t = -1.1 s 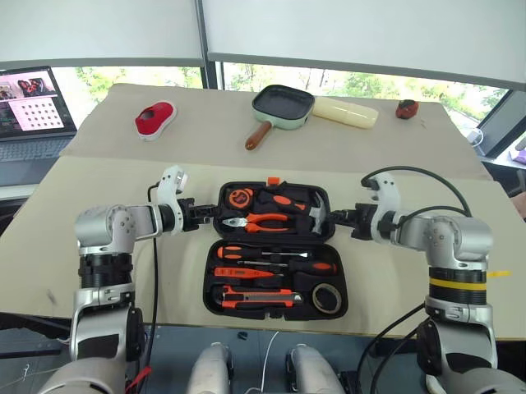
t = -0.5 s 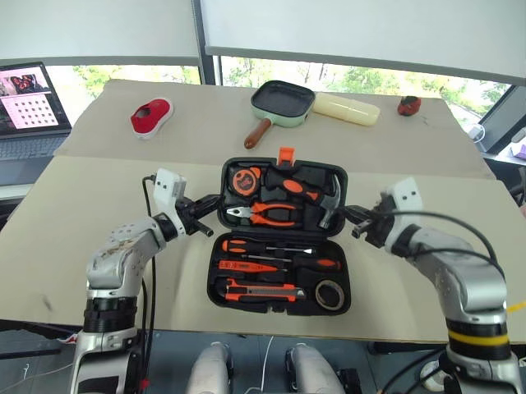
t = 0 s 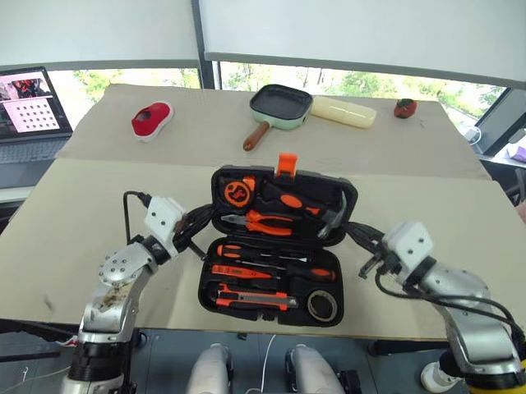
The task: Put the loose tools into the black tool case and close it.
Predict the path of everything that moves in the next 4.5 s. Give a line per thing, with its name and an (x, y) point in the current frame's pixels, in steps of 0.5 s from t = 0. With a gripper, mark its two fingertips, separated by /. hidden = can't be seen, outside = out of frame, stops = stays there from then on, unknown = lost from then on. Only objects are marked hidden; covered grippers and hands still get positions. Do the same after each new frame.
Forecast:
black tool case: (276, 246) (265, 285) (266, 283) (267, 282) (278, 272) (284, 273) (284, 273) (281, 273) (281, 273) (276, 274)
left gripper: (215, 206)/(216, 210) (157, 258)/(184, 280) (196, 240)/(210, 253) (236, 222)/(236, 227) (246, 249)/(245, 253) (272, 257)/(270, 260) (278, 255)/(276, 259) (282, 252)/(280, 256) (283, 250)/(281, 254) (228, 230)/(229, 256)
right gripper: (343, 224)/(342, 227) (356, 305)/(349, 338) (336, 319)/(332, 337) (316, 333)/(316, 337) (334, 281)/(334, 284) (342, 303)/(342, 305) (329, 295)/(329, 299) (325, 292)/(325, 296) (325, 283)/(325, 286) (365, 267)/(359, 292)

